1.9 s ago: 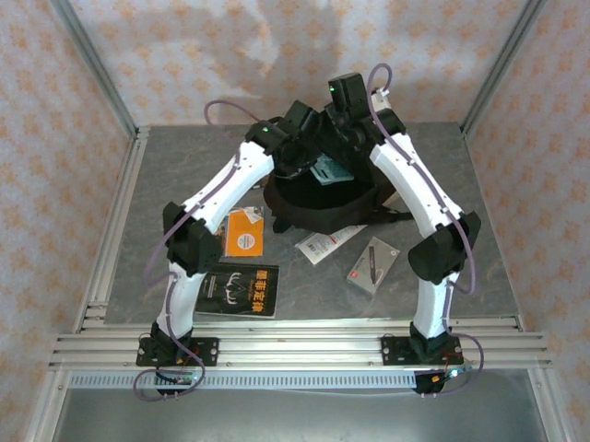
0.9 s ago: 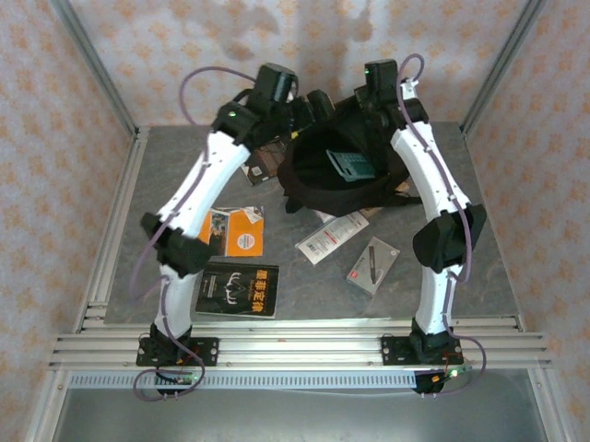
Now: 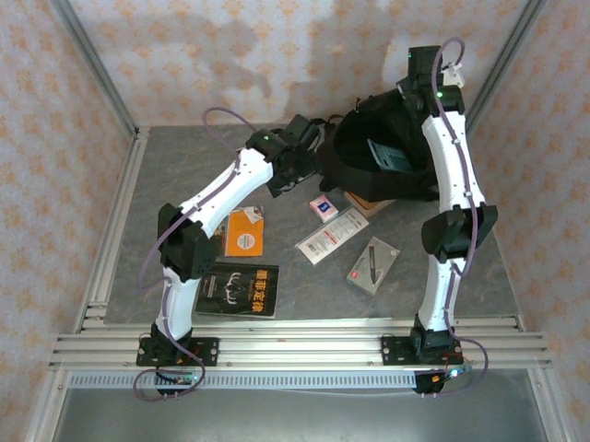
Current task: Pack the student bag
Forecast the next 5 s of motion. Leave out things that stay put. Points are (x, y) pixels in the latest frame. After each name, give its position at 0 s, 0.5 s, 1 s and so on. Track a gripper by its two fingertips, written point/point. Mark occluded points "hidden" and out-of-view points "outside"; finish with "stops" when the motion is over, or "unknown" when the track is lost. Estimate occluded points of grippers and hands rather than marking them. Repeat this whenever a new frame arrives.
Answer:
black backpack: (378, 150) (388, 157) (396, 162) (398, 164) (397, 164) (374, 162) (352, 166) (354, 161) (353, 158) (343, 159) (334, 160)
light blue calculator: (390, 157) (397, 161) (400, 163) (400, 163) (399, 163) (378, 166) (357, 172) (359, 171) (358, 169) (349, 169) (339, 168)
small pink and white pack: (324, 209) (324, 209) (321, 212) (317, 215) (292, 199) (271, 170) (306, 157) hidden hidden hidden hidden
robot's left gripper: (282, 187)/(311, 170) (300, 215)/(326, 199) (307, 214)/(331, 199) (306, 216)/(321, 207) (280, 207)/(293, 199) (258, 167)/(272, 155) (295, 154)/(309, 143) (321, 166)/(337, 158) (338, 167)/(362, 153) (323, 139)/(349, 128) (279, 155)/(306, 145)
robot's right gripper: (418, 92)/(418, 92) (423, 104)/(423, 104) (433, 113)/(433, 113) (426, 122)/(426, 122) (405, 112)/(405, 112) (372, 108)/(372, 108) (350, 113)/(350, 113) (344, 110)/(344, 110) (350, 97)/(350, 97) (399, 67)/(399, 67) (384, 81)/(384, 82)

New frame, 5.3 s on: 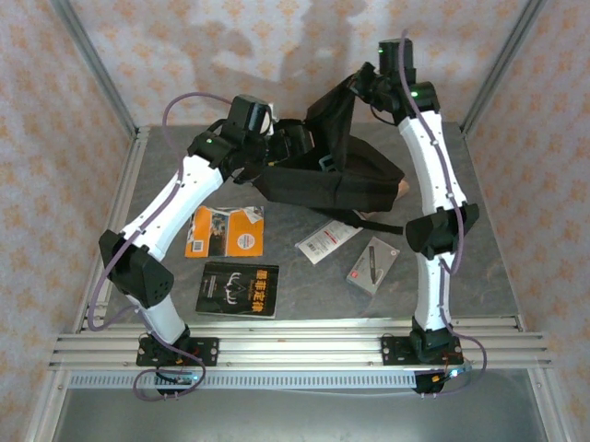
black backpack: (328, 161) (315, 175) stops
gray pen box: (372, 266) (372, 266) (372, 266) (372, 266) (372, 266) (372, 266) (370, 262) (370, 262) (368, 262) (367, 262) (347, 247)
robot's left gripper: (282, 154)/(308, 143) (241, 146)/(273, 130) (237, 180)/(268, 166) (304, 202)/(335, 205) (344, 246)/(374, 255) (358, 260)/(389, 275) (355, 257)/(386, 271) (353, 255)/(383, 271) (352, 257)/(381, 274) (354, 263)/(376, 277) (339, 253)/(362, 270)
robot's right gripper: (356, 83)/(356, 83) (304, 117)/(304, 117) (300, 125)/(328, 128) (373, 185)/(399, 193) (417, 247)/(438, 269) (447, 245)/(468, 270) (446, 246)/(469, 271) (440, 249)/(463, 273) (436, 250)/(459, 274) (432, 250)/(454, 273) (436, 234)/(459, 257)

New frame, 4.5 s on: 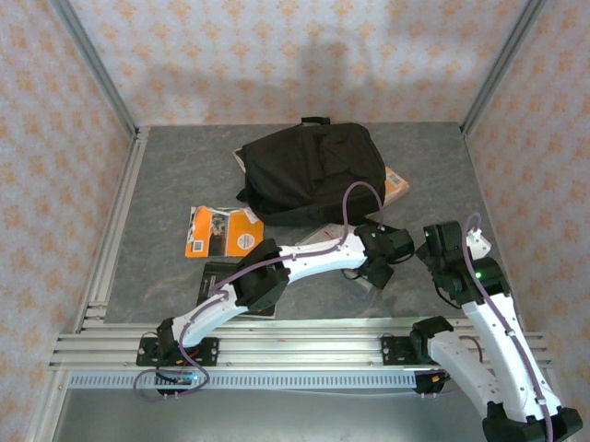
gray pen box: (367, 262) (347, 247) (327, 232) (311, 242) (314, 246) (318, 260) (322, 274) (333, 280) (337, 278) (340, 277) (343, 276)
robot's left gripper: (354, 263)/(376, 277) (339, 253)/(361, 269) (300, 233)/(319, 256) (287, 241)/(303, 266) (290, 244)/(305, 269) (284, 237)/(308, 266) (271, 233)/(303, 246) (261, 245)/(293, 253) (276, 268)/(305, 273) (316, 251)/(334, 280) (328, 256)/(343, 285)
robot's right gripper: (432, 250)/(454, 273) (436, 234)/(459, 257) (376, 216)/(396, 234) (338, 215)/(350, 230) (323, 234)/(332, 245) (334, 235)/(339, 241) (339, 243)/(356, 255) (324, 254)/(346, 263) (348, 259)/(376, 266) (386, 244)/(414, 261) (400, 241)/(429, 260)

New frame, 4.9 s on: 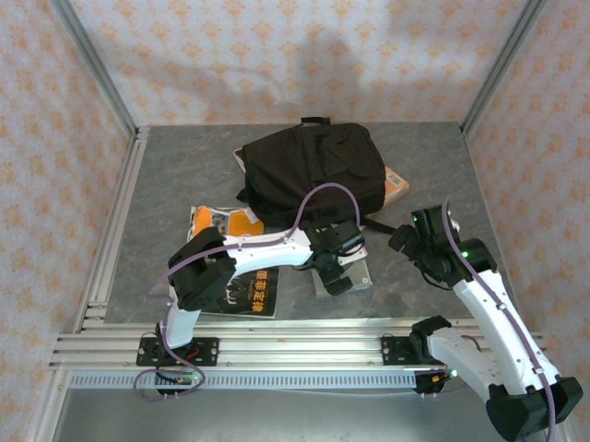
gray pen box: (342, 276) (347, 274) (347, 274) (342, 265) (338, 256) (336, 254) (334, 258) (338, 254) (341, 226) (342, 196) (344, 188)
robot's left gripper: (326, 255)/(341, 284) (331, 256)/(346, 285) (331, 264)/(346, 292) (330, 264)/(343, 287) (317, 255)/(330, 280) (315, 251)/(330, 276) (317, 251)/(333, 279) (304, 240)/(329, 259) (288, 220)/(314, 205) (322, 199)/(333, 177) (330, 188)/(332, 179)
robot's right gripper: (400, 241)/(429, 260) (401, 241)/(429, 260) (400, 244)/(428, 262) (397, 247)/(424, 264) (369, 249)/(393, 266) (345, 248)/(359, 267) (345, 247)/(349, 254) (353, 244)/(357, 251) (362, 209)/(365, 216) (366, 185)/(366, 192) (368, 185)/(367, 194)

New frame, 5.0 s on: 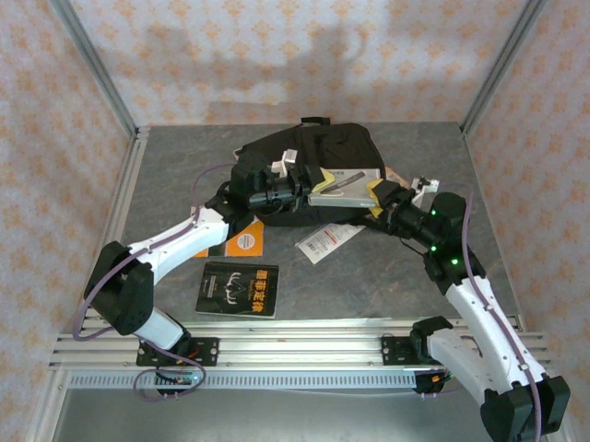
black backpack: (313, 174) (313, 174) (313, 174) (313, 174) (313, 174) (315, 176) (315, 187) (316, 189) (317, 189) (319, 186) (324, 180)
gray pen box: (344, 188) (307, 181) (222, 192) (179, 208) (181, 210) (194, 205) (238, 198) (279, 180) (290, 167) (293, 174) (288, 182)
robot's left gripper: (330, 188)/(332, 179) (290, 181)/(293, 173) (202, 193)/(209, 186) (162, 209)/(171, 202) (166, 209)/(176, 203) (177, 204)/(186, 197) (222, 194)/(231, 189) (270, 174)/(277, 170) (281, 161)/(287, 157) (285, 166)/(290, 162) (273, 178)/(280, 174)
robot's right gripper: (368, 185)/(367, 194) (366, 175)/(377, 194) (298, 167)/(321, 175) (241, 163)/(273, 163) (267, 163)/(270, 162) (287, 142)/(287, 142) (312, 149)/(312, 149) (312, 150)/(312, 150) (305, 138)/(329, 145) (321, 151)/(321, 151) (333, 132)/(333, 133)

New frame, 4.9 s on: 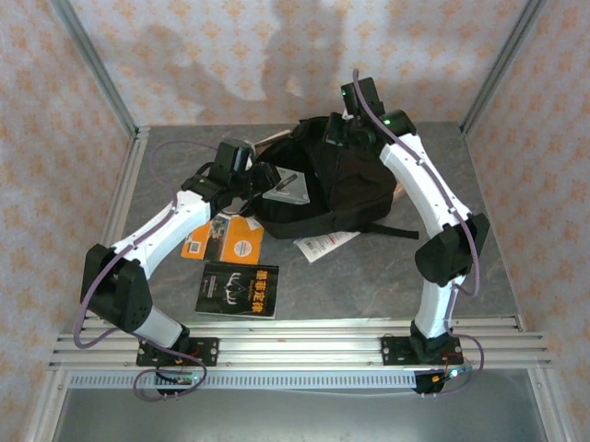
black backpack: (324, 180) (328, 176) (348, 170) (346, 176) stops
gray pen box: (283, 185) (309, 171) (341, 173) hidden hidden hidden hidden hidden hidden hidden hidden
flat clear packet with white label: (331, 237) (331, 237) (331, 237) (331, 237) (331, 237) (331, 237) (331, 237) (331, 237) (334, 235) (335, 234) (312, 234)
robot's left gripper: (271, 181)/(278, 176) (299, 167)/(305, 162) (329, 171)/(349, 156) (292, 143)/(319, 130) (231, 216)/(262, 206) (227, 244)/(256, 235) (275, 244)/(294, 231) (287, 251)/(301, 239) (299, 247)/(309, 238) (311, 242)/(311, 242) (291, 228)/(291, 228)
robot's right gripper: (332, 133)/(333, 133) (330, 120)/(330, 120) (349, 113)/(349, 113) (382, 119)/(383, 119) (371, 130)/(372, 130) (340, 148)/(361, 155) (369, 175)/(390, 187) (375, 199)/(392, 211) (370, 205)/(388, 215) (370, 205)/(387, 215) (352, 207)/(374, 216)

